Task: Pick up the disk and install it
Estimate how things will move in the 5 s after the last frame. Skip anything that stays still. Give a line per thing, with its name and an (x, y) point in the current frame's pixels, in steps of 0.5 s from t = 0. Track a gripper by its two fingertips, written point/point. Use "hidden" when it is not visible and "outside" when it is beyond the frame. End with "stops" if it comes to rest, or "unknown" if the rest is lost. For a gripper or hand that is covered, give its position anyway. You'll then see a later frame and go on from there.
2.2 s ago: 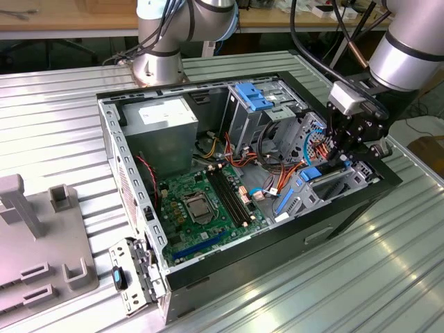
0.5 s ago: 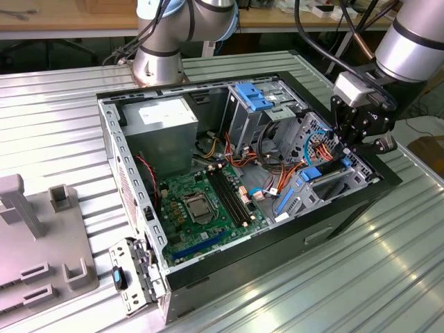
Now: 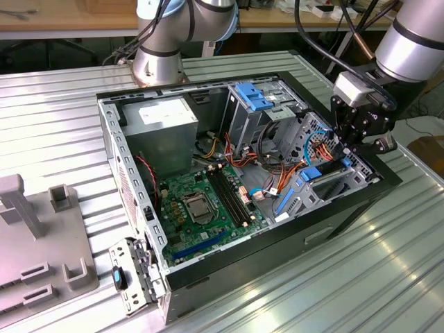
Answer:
gripper: (340, 155)/(341, 155) (340, 155)/(341, 155) (346, 148)/(346, 148) (349, 143)/(350, 143) (347, 142)/(347, 142) (349, 140)/(349, 140) (349, 139)/(349, 140) (348, 138)/(351, 141) (346, 135)/(352, 141) (342, 132)/(348, 138) (339, 128)/(347, 137)

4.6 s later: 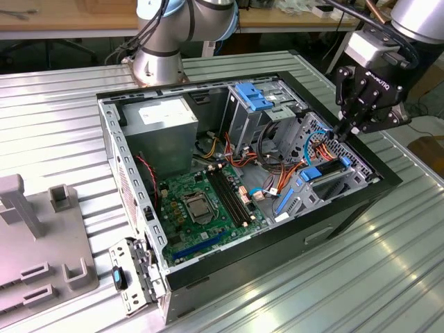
gripper: (342, 131)/(348, 137) (337, 126)/(348, 137) (329, 119)/(340, 130) (326, 120)/(336, 130) (328, 123)/(339, 133) (330, 127)/(341, 136) (332, 128)/(343, 137) (330, 126)/(341, 135) (329, 128)/(341, 137) (332, 131)/(340, 136) (335, 134)/(340, 137)

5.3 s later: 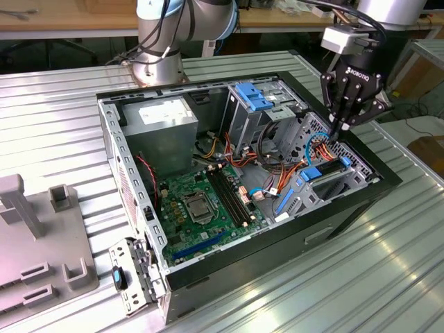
gripper: (337, 136)/(340, 137) (339, 137)/(342, 139) (341, 141)/(344, 143) (340, 143)/(343, 145) stops

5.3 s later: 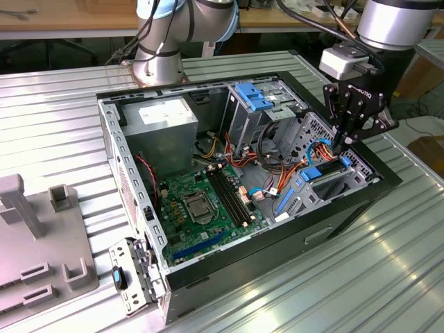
gripper: (341, 146)/(344, 149) (340, 148)/(343, 151) (338, 149)/(341, 151) (338, 151)/(340, 154) (336, 151)/(338, 154) (336, 153)/(338, 156) (336, 155)/(339, 158) (335, 156)/(337, 158) stops

